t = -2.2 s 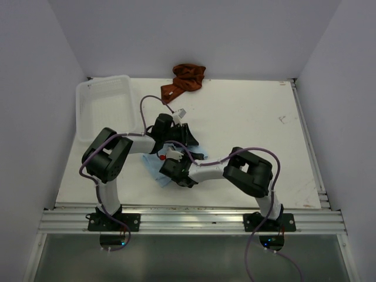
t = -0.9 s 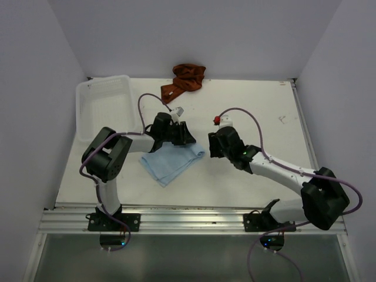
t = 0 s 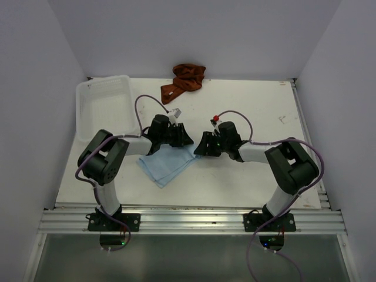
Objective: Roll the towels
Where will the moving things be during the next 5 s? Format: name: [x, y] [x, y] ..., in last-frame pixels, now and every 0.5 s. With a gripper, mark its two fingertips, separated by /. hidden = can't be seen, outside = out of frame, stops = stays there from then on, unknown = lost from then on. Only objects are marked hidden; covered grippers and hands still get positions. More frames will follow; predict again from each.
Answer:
light blue towel: [168, 162] [168, 162] [168, 162] [173, 163] [173, 163] [173, 163] [173, 164] [173, 166] stops
robot's left gripper: [189, 142]/[193, 142] [188, 142]/[193, 142] [188, 142]/[193, 142] [189, 136]/[193, 136] [189, 133]/[194, 133] [192, 135]/[196, 135] [195, 136]/[199, 136] [194, 146]/[198, 145] [191, 150]/[195, 150] stops
robot's right gripper: [194, 152]/[202, 153] [196, 156]/[198, 156] [198, 158]/[198, 158] [202, 161]/[202, 161] [200, 163]/[200, 163] [205, 159]/[205, 159] [202, 163]/[202, 163] [198, 163]/[199, 163] [197, 165]/[200, 162] [203, 166]/[215, 158] [209, 157]/[217, 155]

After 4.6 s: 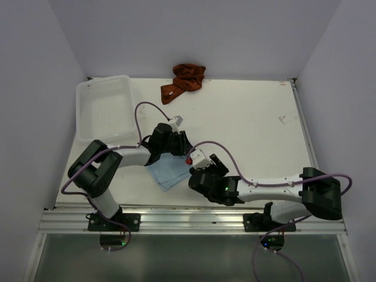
light blue towel: [175, 167] [174, 168] [172, 169] [171, 169] [175, 166] [183, 161] stops
robot's left gripper: [190, 150]/[195, 150] [190, 150]/[194, 150] [189, 151]/[194, 151] [188, 151]/[193, 151] [187, 150]/[192, 150] [187, 139]/[192, 139] [187, 139]/[193, 139] [192, 143]/[197, 143] [191, 147]/[196, 147] stops
robot's right gripper: [205, 167]/[217, 159] [204, 156]/[212, 156] [194, 162]/[202, 162] [194, 165]/[198, 165] [196, 165]/[196, 165] [209, 160]/[209, 160] [206, 163]/[206, 163] [203, 166]/[203, 166] [202, 166]/[203, 166] [197, 162]/[205, 157] [203, 162]/[213, 161]

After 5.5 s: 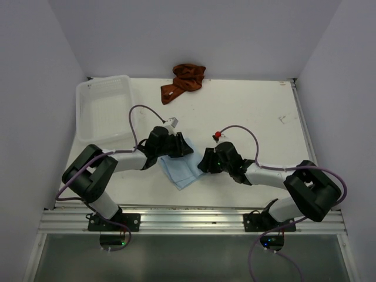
light blue towel: [183, 164] [185, 164] [188, 164] [184, 166] [182, 169] [180, 172] [178, 174] [177, 174] [178, 173] [177, 174] [173, 179]
robot's left gripper: [188, 151]/[193, 151] [187, 151]/[192, 151] [187, 145]/[193, 145] [189, 144]/[194, 143] [187, 153]/[192, 152] [182, 158]/[187, 158] [181, 159]/[186, 158] [180, 159]/[185, 159] [177, 149]/[183, 148] [176, 147]/[182, 146] [173, 157]/[179, 156]
robot's right gripper: [198, 166]/[204, 166] [202, 166]/[202, 166] [206, 167]/[206, 167] [197, 168]/[198, 168] [195, 170]/[195, 170] [188, 177]/[196, 170] [190, 169]/[200, 167] [189, 175]/[189, 175] [190, 176]/[191, 176] [182, 180]/[183, 180] [176, 186]/[177, 185]

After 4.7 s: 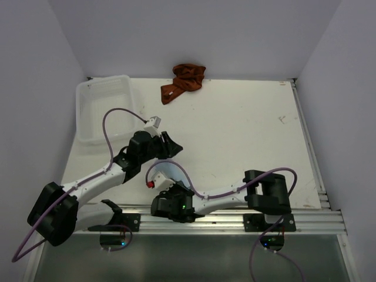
light blue towel: [175, 177] [173, 180] [174, 181] [172, 181] [169, 181] [168, 182] [167, 182] [165, 176] [164, 168] stops
robot's left gripper: [176, 148]/[182, 148] [172, 160]/[178, 160] [170, 166]/[176, 165] [169, 167]/[175, 166] [169, 168]/[174, 167] [168, 168]/[174, 167] [168, 166]/[174, 165] [162, 145]/[171, 144] [150, 161]/[161, 159] [147, 171]/[159, 168] [147, 167]/[164, 162]
robot's right gripper: [179, 182]/[180, 182] [176, 187]/[177, 186] [175, 188]/[178, 184] [176, 192]/[184, 183] [182, 180]/[193, 174] [176, 189]/[186, 184] [175, 189]/[181, 186] [173, 185]/[179, 183] [168, 176]/[175, 175] stops

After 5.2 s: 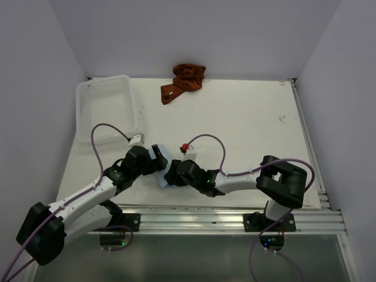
light blue towel: [162, 166] [162, 166] [162, 166] [162, 166] [163, 165] [163, 164] [161, 160] [162, 158] [165, 159] [168, 160] [169, 161]
robot's left gripper: [149, 165]/[166, 161] [152, 164]/[170, 159] [154, 163]/[171, 158] [157, 160]/[171, 156] [160, 159]/[168, 157] [159, 158]/[167, 157] [157, 153]/[166, 151] [156, 148]/[165, 146] [160, 154]/[170, 153] [164, 152]/[175, 151] [166, 154]/[176, 151]
robot's right gripper: [165, 176]/[173, 176] [166, 177]/[173, 176] [165, 177]/[173, 176] [164, 177]/[172, 177] [164, 178]/[174, 177] [172, 176]/[184, 174] [179, 177]/[192, 175] [181, 177]/[193, 175] [181, 176]/[192, 175] [170, 173]/[181, 172] [166, 173]/[175, 172]

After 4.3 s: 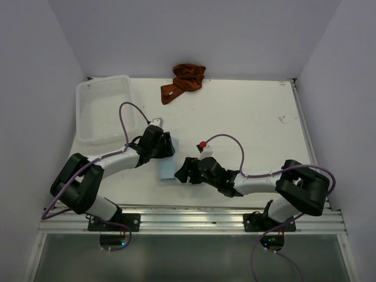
light blue towel: [168, 159] [168, 160] [169, 161] [169, 162] [170, 163] [171, 163] [171, 163] [172, 163] [173, 162] [175, 163] [178, 165]
robot's left gripper: [163, 152]/[174, 150] [165, 153]/[176, 151] [164, 153]/[174, 151] [158, 145]/[175, 142] [158, 147]/[175, 144] [162, 151]/[179, 147] [162, 154]/[178, 151] [161, 153]/[177, 150] [163, 152]/[180, 150] [166, 153]/[184, 152] [171, 155]/[189, 157]
robot's right gripper: [175, 174]/[187, 174] [165, 172]/[176, 171] [170, 171]/[170, 171] [172, 173]/[173, 172] [174, 172]/[174, 172] [173, 173]/[174, 172] [168, 174]/[178, 170] [177, 174]/[189, 170] [189, 175]/[202, 172] [194, 176]/[208, 173] [197, 174]/[211, 172]

